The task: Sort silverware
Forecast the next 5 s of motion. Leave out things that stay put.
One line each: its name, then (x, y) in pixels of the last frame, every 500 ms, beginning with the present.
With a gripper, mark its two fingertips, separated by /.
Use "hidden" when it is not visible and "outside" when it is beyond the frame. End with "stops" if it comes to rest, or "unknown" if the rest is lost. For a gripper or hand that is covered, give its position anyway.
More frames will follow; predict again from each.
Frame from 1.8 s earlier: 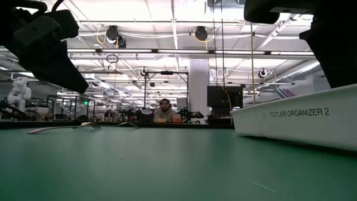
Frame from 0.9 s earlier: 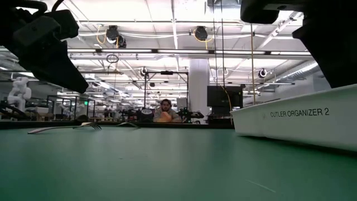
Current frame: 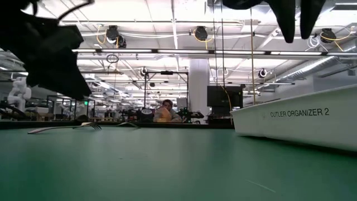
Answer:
iridescent metal fork: (67, 128) (67, 128) (67, 128) (67, 128) (72, 125) (79, 122) (137, 59) (138, 11) (147, 10) (157, 8) (163, 18)
robot's left gripper: (84, 98)/(90, 94) (72, 117)/(80, 118) (73, 120)/(82, 120) (76, 125)/(85, 125) (83, 129)/(89, 130) (102, 123)/(102, 123) (154, 54)/(154, 54) outside outside outside outside
robot's right gripper: (305, 40)/(294, 43) (214, 2)/(210, 5) outside/(175, 4) (181, 13)/(181, 18) (181, 13)/(181, 18) (182, 14)/(181, 19) (184, 17)/(184, 22) (174, 2)/(174, 8) outside/(166, 2) outside outside

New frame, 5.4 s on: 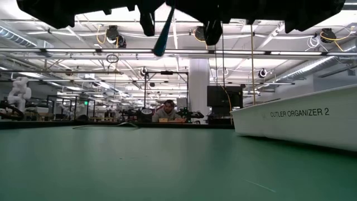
iridescent metal fork: (167, 29) (184, 32) (204, 34) (240, 31) (275, 29) (306, 36) (316, 71) (314, 72) (314, 73) hidden hidden
robot's left gripper: outside (171, 12)/outside (136, 43)/(137, 37) (131, 38)/(132, 34) (131, 38)/(132, 35) (131, 38)/(132, 34) (131, 38)/(132, 34) (131, 38)/(132, 34) (131, 38)/(132, 34) (131, 38)/(132, 34) (130, 40)/(131, 37)
robot's right gripper: outside outside (191, 15)/(191, 15) outside outside (328, 34)/(328, 34) outside (356, 82)/(356, 82) (352, 79)/(356, 85) (348, 72)/outside (322, 41)/(330, 59)

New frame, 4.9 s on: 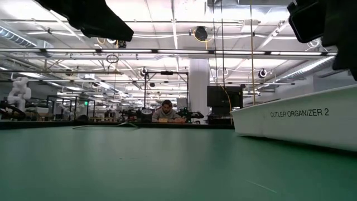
iridescent metal fork: (107, 126) (107, 126) (107, 126) (107, 126) (107, 126) (107, 126) (115, 111) (128, 67) (135, 23) hidden hidden
robot's left gripper: (131, 38)/(132, 34) (121, 70)/(122, 71) (117, 98)/(120, 100) (112, 111)/(115, 110) (109, 124)/(112, 124) (108, 129)/(109, 129) (115, 119)/(115, 119) (143, 73)/(143, 73) outside outside outside
robot's right gripper: (330, 47)/(340, 65) (261, 48)/(263, 60) (229, 45)/(232, 50) (229, 48)/(231, 51) (228, 49)/(230, 53) (228, 50)/(230, 54) (229, 51)/(231, 55) (230, 51)/(232, 56) outside outside outside

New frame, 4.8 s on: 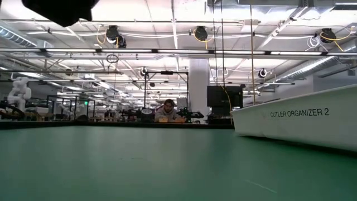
iridescent metal fork: hidden hidden hidden hidden hidden hidden hidden hidden hidden (319, 18) (316, 26)
robot's left gripper: outside outside outside outside outside outside outside outside (173, 22)/(164, 5) (137, 10)/outside outside
robot's right gripper: outside outside outside outside outside outside outside outside outside outside (300, 33)/(300, 33)

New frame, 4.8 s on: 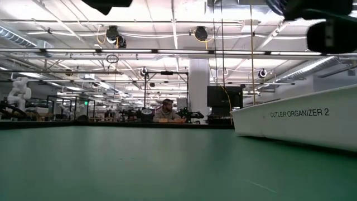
iridescent metal fork: (315, 12) (318, 46) (318, 62) hidden hidden hidden hidden hidden hidden hidden hidden
robot's left gripper: (130, 3)/outside outside outside outside outside outside outside outside outside (124, 6)/outside (94, 20)/(87, 10)
robot's right gripper: (284, 12)/(284, 12) (308, 50)/(308, 50) (322, 74)/(322, 74) (322, 78)/(325, 81) (315, 75)/(327, 89) (282, 35)/(290, 50) outside outside outside/(209, 3) outside/(233, 3) (247, 19)/(245, 25)

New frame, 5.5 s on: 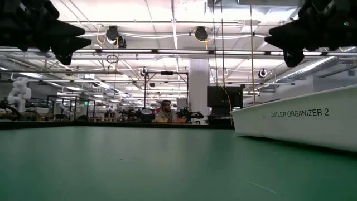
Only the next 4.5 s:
robot's left gripper: (91, 41)/(84, 32) (93, 52)/(87, 44) stops
robot's right gripper: (267, 32)/(263, 38) (271, 52)/(268, 57) (273, 77)/(271, 80) (276, 84)/(273, 87) stops

